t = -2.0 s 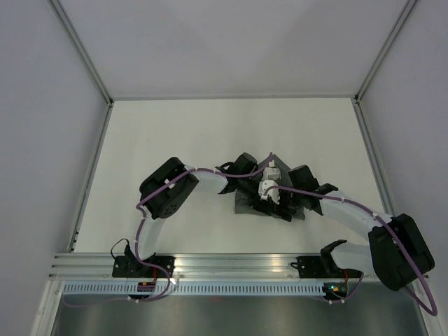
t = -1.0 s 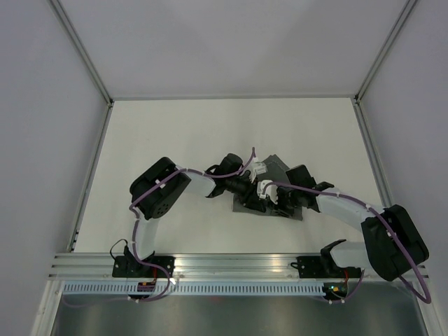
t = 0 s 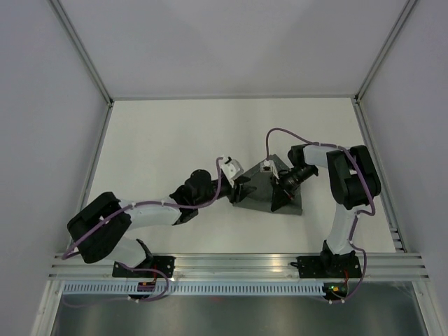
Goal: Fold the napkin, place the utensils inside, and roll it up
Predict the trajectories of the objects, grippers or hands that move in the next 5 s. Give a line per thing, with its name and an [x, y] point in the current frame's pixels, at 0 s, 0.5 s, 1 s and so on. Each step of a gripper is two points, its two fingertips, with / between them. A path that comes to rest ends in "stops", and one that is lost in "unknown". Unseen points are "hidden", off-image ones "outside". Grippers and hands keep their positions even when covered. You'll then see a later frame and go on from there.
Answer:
dark grey napkin: [270, 190] [272, 193] [274, 194] [275, 194] [277, 194] [280, 193] [278, 192] [277, 192] [275, 191] [272, 191] [267, 189]
robot's left gripper: [252, 180]/[256, 188] [263, 202]/[266, 217] [268, 205]/[268, 216] [271, 209]/[271, 213] [274, 211]/[274, 215] [277, 210]/[277, 213] [276, 208]/[277, 211] [275, 209]/[275, 211] [274, 209]/[275, 211] [273, 209]/[274, 210] [266, 206]/[267, 208]
robot's right gripper: [271, 209]/[271, 207] [272, 212]/[272, 211] [272, 212]/[272, 211] [275, 213]/[274, 211] [280, 199]/[281, 195] [299, 177]/[301, 173] [302, 194]/[305, 186] [285, 207]/[287, 195] [279, 213]/[280, 200] [275, 214]/[276, 204] [268, 209]/[269, 203]

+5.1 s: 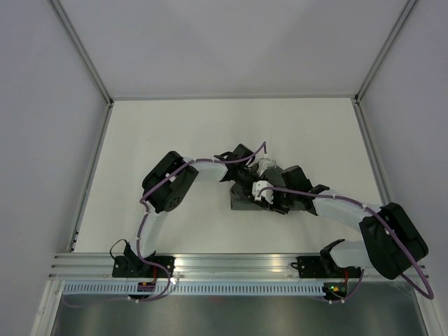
robot's left gripper: [264, 205]/[266, 208] [257, 196]/[260, 200] [231, 161]/[238, 166] [241, 176]/[250, 189] [260, 198]/[263, 214] [264, 203]/[265, 219] [265, 207]/[265, 213] [265, 208]/[265, 213] [263, 205]/[264, 209] [265, 200]/[266, 203] [264, 200]/[265, 203]
robot's right gripper: [268, 208]/[268, 203] [265, 207]/[266, 201] [264, 206]/[264, 201] [263, 204]/[263, 201] [264, 212]/[264, 210] [264, 212]/[264, 211] [265, 212]/[265, 211] [267, 203]/[268, 198] [280, 178]/[284, 170] [279, 200]/[284, 185] [269, 209]/[272, 192]

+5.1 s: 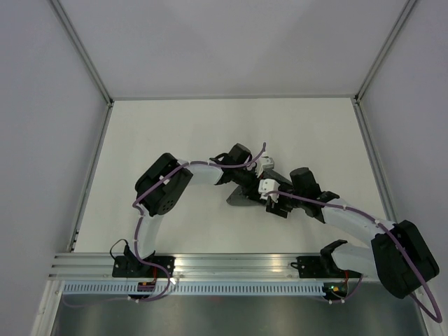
dark grey napkin: [262, 191] [261, 190] [263, 191] [264, 191] [266, 192] [267, 194] [271, 194] [275, 195] [276, 196] [276, 197] [274, 199]
robot's left gripper: [264, 200]/[265, 203] [263, 199]/[265, 203] [257, 181]/[262, 186] [243, 169]/[252, 176] [252, 189]/[260, 207] [261, 200]/[261, 207] [266, 203]/[266, 203] [272, 204]/[272, 204] [272, 203]/[272, 203] [272, 203]/[272, 203] [271, 207]/[271, 207]
robot's right gripper: [268, 209]/[271, 192] [267, 202]/[268, 198] [266, 200]/[267, 196] [266, 199]/[266, 196] [268, 203]/[268, 201] [269, 206]/[269, 204] [272, 202]/[273, 197] [293, 169]/[298, 161] [293, 193]/[298, 178] [279, 212]/[282, 195] [274, 212]/[275, 200]

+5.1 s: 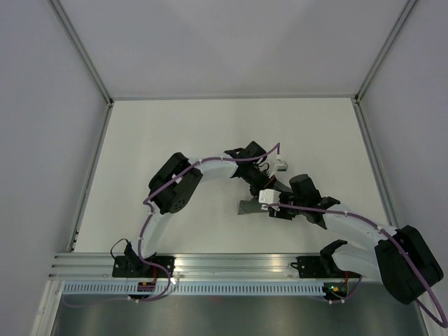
dark grey napkin: [274, 200] [264, 197] [261, 196] [261, 195] [261, 195] [262, 197] [263, 200] [265, 200] stops
robot's left gripper: [270, 208]/[270, 208] [259, 202]/[263, 206] [251, 183]/[258, 188] [217, 165]/[230, 171] [243, 188]/[252, 204] [255, 191]/[260, 209] [261, 201]/[261, 207] stops
robot's right gripper: [274, 211]/[275, 200] [264, 205]/[265, 199] [262, 205]/[262, 198] [262, 203]/[261, 198] [262, 202]/[262, 198] [262, 206]/[262, 202] [263, 207]/[262, 204] [269, 203]/[270, 195] [288, 176]/[291, 166] [283, 198]/[288, 181] [271, 211]/[273, 192]

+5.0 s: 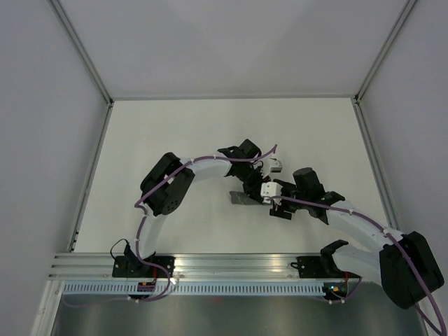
robot's left gripper: [262, 201]/[263, 204] [261, 206]/[262, 209] [253, 199]/[256, 204] [237, 170]/[244, 178] [215, 161]/[227, 168] [239, 177]/[248, 190] [253, 192]/[258, 208] [258, 192]/[262, 207] [261, 198]/[262, 203] [262, 195]/[264, 200] [269, 192]/[272, 196]
robot's right gripper: [272, 211]/[274, 192] [269, 208]/[270, 198] [268, 206]/[268, 200] [265, 206]/[265, 200] [265, 204]/[264, 199] [265, 203]/[264, 199] [264, 202]/[264, 199] [264, 202]/[264, 199] [264, 205]/[265, 199] [271, 178]/[275, 171] [283, 165]/[290, 160]

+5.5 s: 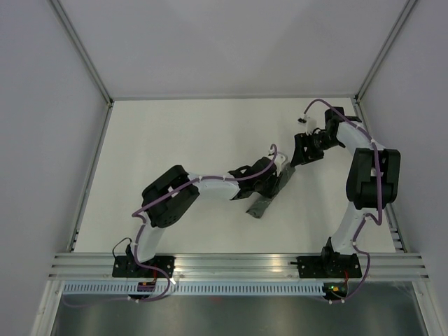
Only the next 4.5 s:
dark grey napkin: [272, 190] [279, 186] [285, 183] [287, 182] [288, 180] [290, 175] [294, 163] [295, 153] stops
robot's left gripper: [273, 189]/[277, 192] [281, 185]/[285, 186] [286, 182]/[290, 182] [286, 180]/[294, 181] [284, 178]/[291, 178] [279, 177]/[289, 178] [271, 169]/[281, 170] [265, 164]/[275, 165] stops
robot's right gripper: [291, 165]/[301, 163] [290, 172]/[300, 171] [284, 168]/[295, 168] [287, 167]/[293, 167] [287, 164]/[292, 164] [288, 160]/[293, 159] [293, 148]/[299, 147] [294, 139]/[299, 137] [290, 138]/[298, 134] [286, 139]/[298, 134]

